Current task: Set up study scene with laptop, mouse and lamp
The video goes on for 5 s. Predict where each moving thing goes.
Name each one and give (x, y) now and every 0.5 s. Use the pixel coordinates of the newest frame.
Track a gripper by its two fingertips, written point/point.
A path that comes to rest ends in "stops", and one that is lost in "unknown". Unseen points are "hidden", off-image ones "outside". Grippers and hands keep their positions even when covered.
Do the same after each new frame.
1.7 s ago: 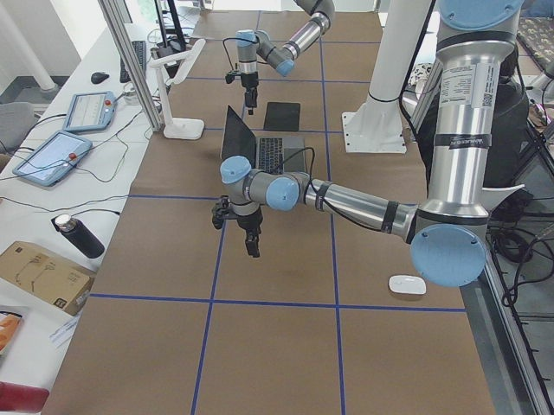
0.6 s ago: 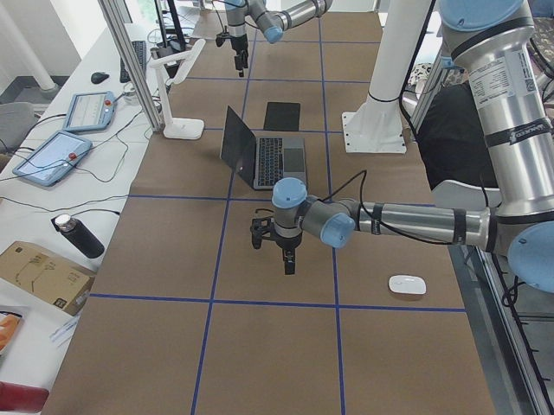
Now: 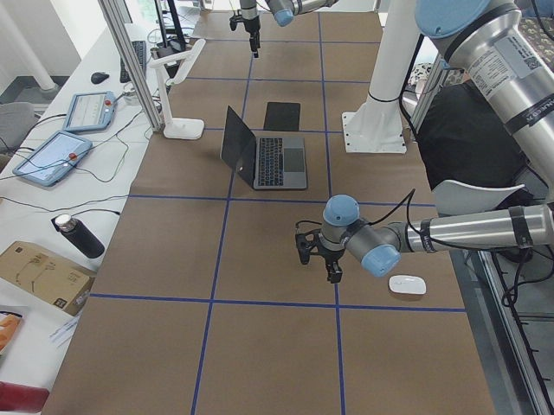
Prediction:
robot's left gripper: (331, 279)/(324, 253) (363, 283)/(357, 258) (381, 283)/(377, 258) (396, 282)/(394, 257) (404, 288)/(404, 264) (403, 291)/(402, 267) (404, 297)/(403, 273) (405, 297)/(404, 273) (407, 297)/(405, 273) (408, 298)/(407, 274) (413, 297)/(412, 273)

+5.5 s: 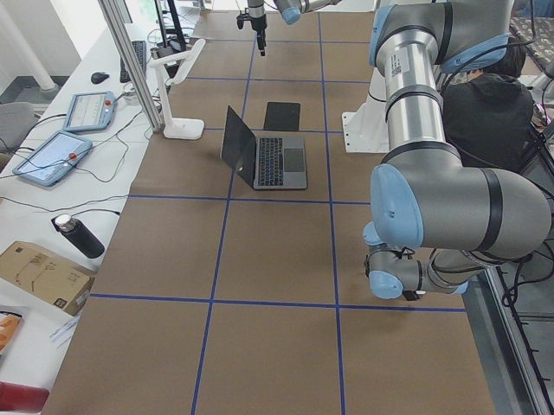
white computer mouse: (407, 284) hidden hidden hidden hidden hidden hidden hidden hidden (328, 132) (312, 119)
robot's left gripper: (415, 297)/(414, 274) (416, 299)/(414, 276) (416, 299)/(415, 281) (417, 296)/(415, 280) (418, 280)/(415, 263) (418, 248)/(414, 232) (403, 219)/(400, 203) (381, 198)/(378, 185) (357, 167)/(353, 155) (337, 137)/(333, 127) (319, 121)/(316, 112)

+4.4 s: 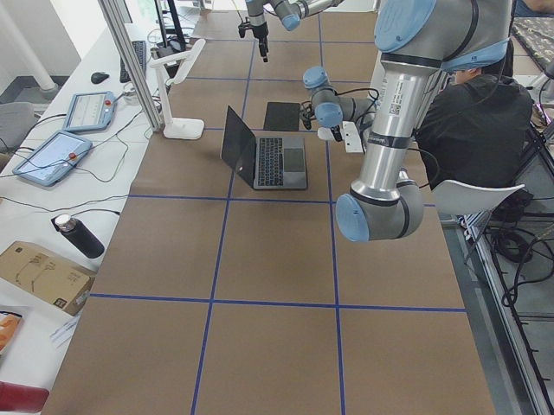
white computer mouse: (330, 134) (315, 121) (300, 109) (287, 107) (279, 106) (278, 109) (280, 111) (281, 114) stops
robot's left gripper: (339, 141)/(336, 130) (322, 123)/(319, 113) (304, 115)/(302, 106) (291, 113)/(290, 105) (285, 113)/(285, 106) (284, 117)/(284, 110) (286, 119)/(286, 113) (288, 120)/(288, 113) (287, 120)/(287, 110) (281, 115)/(281, 104) (278, 125)/(278, 111)
robot's right gripper: (267, 63)/(268, 54) (265, 58)/(266, 49) (263, 55)/(265, 46) (263, 55)/(264, 45) (263, 55)/(264, 46) (263, 55)/(264, 46) (263, 55)/(264, 46) (263, 55)/(264, 46) (262, 55)/(264, 46) (260, 50)/(261, 42) (256, 45)/(258, 36)

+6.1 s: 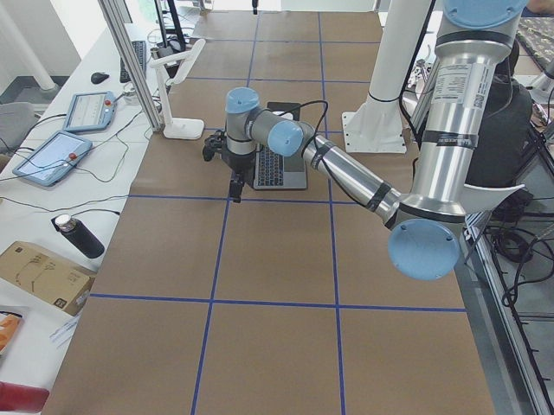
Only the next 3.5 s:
robot's left gripper: (234, 208)/(242, 188) (228, 264)/(237, 238) (247, 297)/(252, 267) (256, 306)/(259, 275) (270, 319)/(271, 286) stops
robot's right gripper: (258, 13)/(259, 6) (270, 6)/outside (282, 3)/outside outside stops

